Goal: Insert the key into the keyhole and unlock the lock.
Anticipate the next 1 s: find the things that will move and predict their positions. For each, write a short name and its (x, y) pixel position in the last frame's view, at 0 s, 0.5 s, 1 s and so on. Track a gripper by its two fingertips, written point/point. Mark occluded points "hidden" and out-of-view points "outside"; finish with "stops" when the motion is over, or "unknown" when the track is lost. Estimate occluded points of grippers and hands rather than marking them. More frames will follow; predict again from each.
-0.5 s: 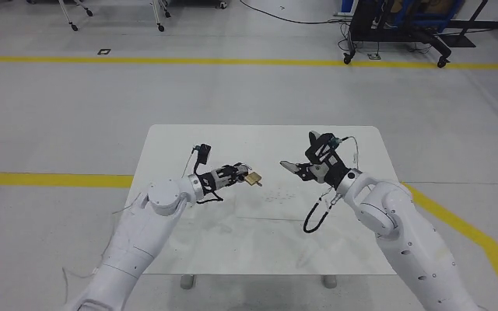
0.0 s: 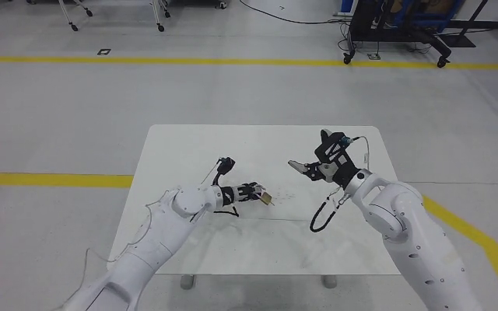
robot's left gripper: (262, 189)/(262, 189) (231, 178)/(248, 167) (192, 117)/(219, 117)
robot's right gripper: (288, 164)/(324, 132) (288, 164)/(324, 132) (326, 123)/(372, 108)

